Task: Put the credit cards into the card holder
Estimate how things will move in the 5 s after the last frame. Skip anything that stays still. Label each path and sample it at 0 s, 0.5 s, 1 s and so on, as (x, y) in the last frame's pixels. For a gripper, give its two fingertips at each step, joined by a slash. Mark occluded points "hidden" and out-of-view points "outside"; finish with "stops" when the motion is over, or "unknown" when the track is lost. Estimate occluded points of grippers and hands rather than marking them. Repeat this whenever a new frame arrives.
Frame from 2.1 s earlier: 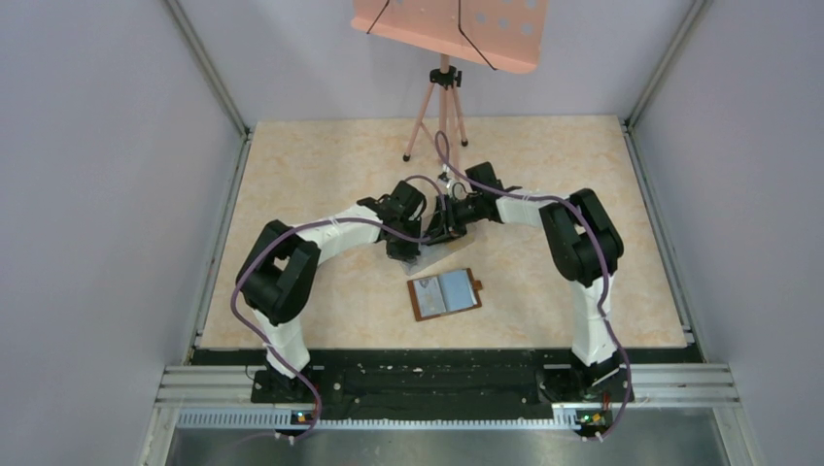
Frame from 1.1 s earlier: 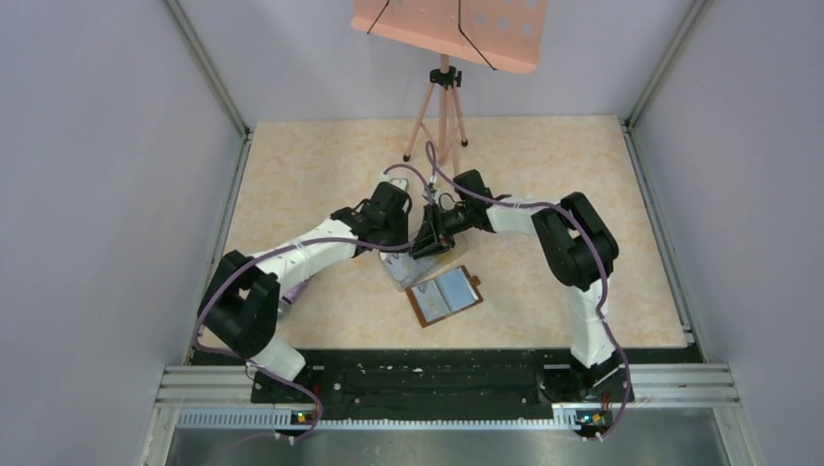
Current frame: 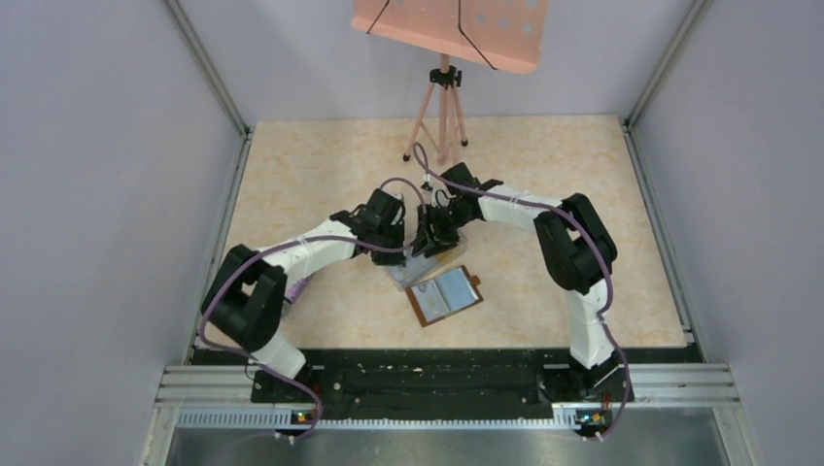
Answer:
robot's left gripper: (404, 264)/(404, 264) (403, 271)/(403, 271) (396, 273)/(396, 273) (399, 271)/(399, 271) (387, 252)/(397, 250) (386, 274)/(390, 273) (389, 273)/(389, 273) stops
robot's right gripper: (415, 255)/(426, 256) (419, 257)/(427, 257) (419, 261)/(426, 261) (416, 264)/(423, 263) (404, 269)/(416, 267) (400, 270)/(410, 269) (402, 270)/(411, 268) (410, 270)/(410, 270) (417, 270)/(417, 270) (411, 265)/(411, 265) (405, 269)/(410, 269)

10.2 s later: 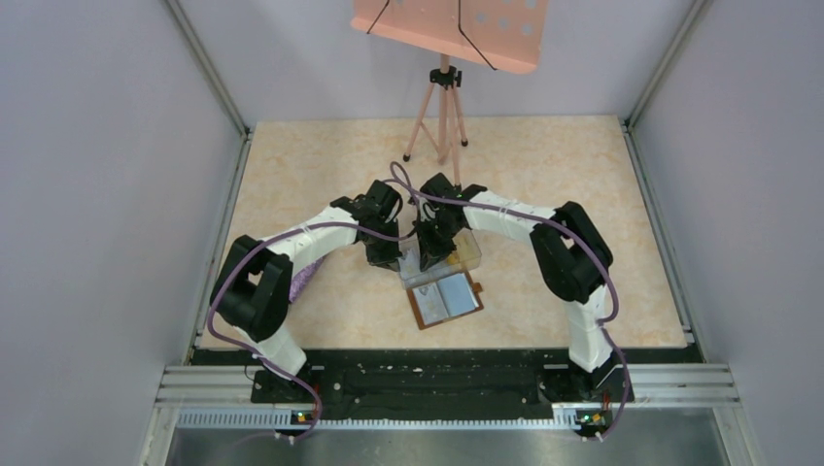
silver credit card: (418, 264) (418, 264) (418, 262) (420, 255) (432, 238) (443, 230) (445, 220) (445, 216) (443, 214) (443, 218) (445, 223)
robot's left gripper: (399, 271)/(399, 271) (399, 271)/(399, 271) (399, 271)/(399, 271) (399, 270)/(399, 270) (394, 264)/(400, 263) (415, 237)/(431, 231) (438, 216)/(438, 216) (440, 216)/(443, 213) (445, 212)/(447, 209) (446, 216)/(448, 213) (447, 222)/(448, 220)
robot's right gripper: (422, 268)/(422, 268) (411, 267)/(414, 267) (408, 270)/(411, 270) (414, 265)/(414, 265) (441, 225)/(441, 225) (444, 230)/(444, 230) (446, 223)/(446, 223) (445, 221)/(445, 221) (443, 217)/(443, 217) (445, 221)/(445, 221) (447, 226)/(447, 226)

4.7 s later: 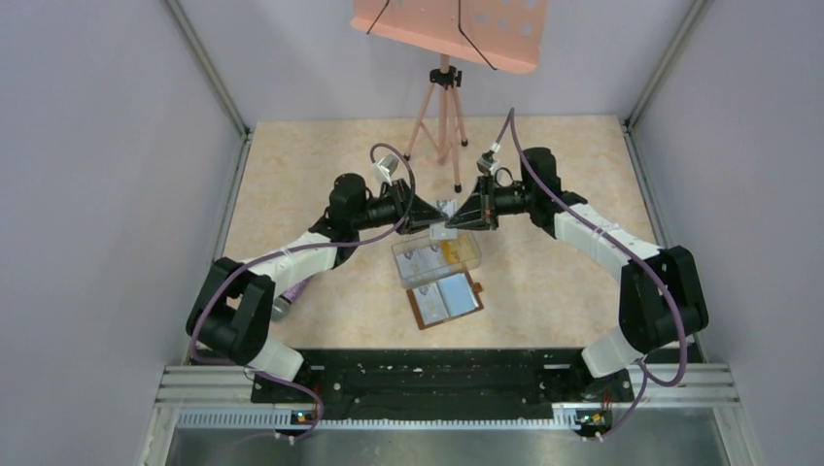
clear plastic box: (436, 259) (436, 259) (436, 259) (438, 256) (440, 250) (446, 240) stops
silver credit card: (444, 220) (445, 224) (444, 225) (423, 247) (424, 256) (427, 276) (429, 295) (433, 301) (428, 299) (426, 299) (433, 299)
robot's left gripper: (446, 219)/(447, 216) (447, 225)/(448, 222) (446, 226)/(446, 226) (423, 248)/(423, 248) (424, 258)/(424, 258) (432, 275)/(432, 275) (426, 294)/(426, 294) (431, 301)/(431, 301) (432, 300)/(432, 300) stops
robot's right gripper: (446, 223)/(446, 223) (448, 228)/(448, 228) (449, 224)/(453, 230) (477, 229)/(494, 232) (472, 243)/(473, 243) (481, 234)/(487, 235) (487, 238)/(507, 240) (479, 293)/(490, 295) (468, 310)/(474, 311) stops

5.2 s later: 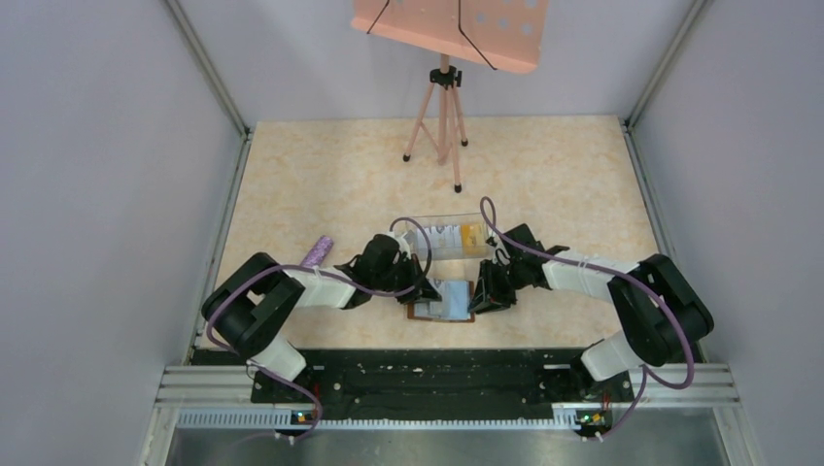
robot's left gripper: (441, 298)/(441, 298) (438, 301)/(438, 301) (447, 302)/(447, 302) (443, 307)/(452, 304) (435, 307)/(448, 307) (450, 310)/(450, 310) (446, 311)/(457, 309) (444, 312)/(451, 311) (443, 313)/(451, 312) (438, 310)/(449, 310) (431, 307)/(438, 307)
robot's right gripper: (469, 309)/(475, 310) (469, 309)/(475, 310) (469, 309)/(473, 310) (469, 310)/(473, 311) (468, 309)/(473, 311) (467, 309)/(472, 310) (466, 308)/(471, 309) (462, 293)/(462, 293) (448, 297)/(448, 297) stops

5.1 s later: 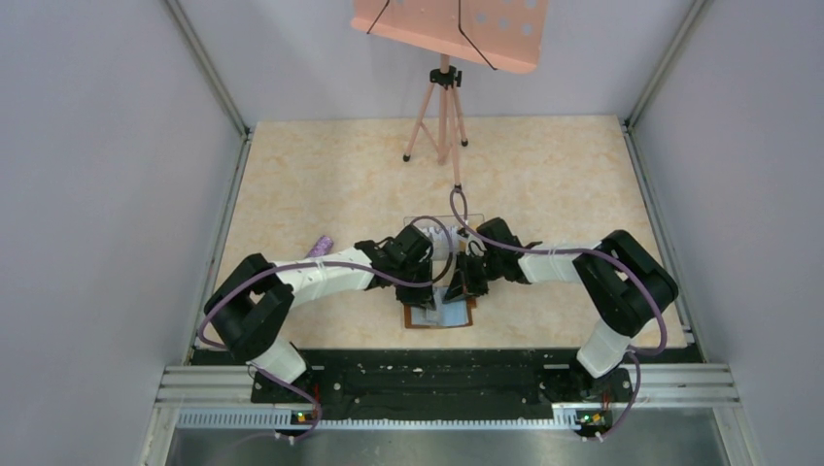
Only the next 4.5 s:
brown card holder: (439, 308) (444, 308) (450, 307) (451, 304) (443, 303) (429, 303) (415, 302) (410, 302) (416, 304) (420, 306)
clear plastic box: (444, 237) (444, 237) (444, 237) (446, 236) (447, 236) (447, 236) (447, 236) (446, 235) (431, 233) (412, 232)
robot's left gripper: (431, 307)/(434, 307) (438, 309)/(438, 309) (443, 310)/(443, 310) (451, 308)/(451, 308) (442, 307)/(454, 303) (426, 307)/(449, 307) (412, 305)/(434, 308) (401, 302)/(427, 307) (415, 307)/(436, 310) (418, 309)/(441, 312)
robot's right gripper: (444, 300)/(444, 300) (442, 289)/(447, 290) (480, 294)/(487, 296) (481, 311)/(484, 312) (481, 311)/(483, 312) (480, 312)/(481, 313) (478, 309)/(479, 310) (472, 304)/(473, 304) (446, 291)/(446, 291) (433, 302)/(433, 302)

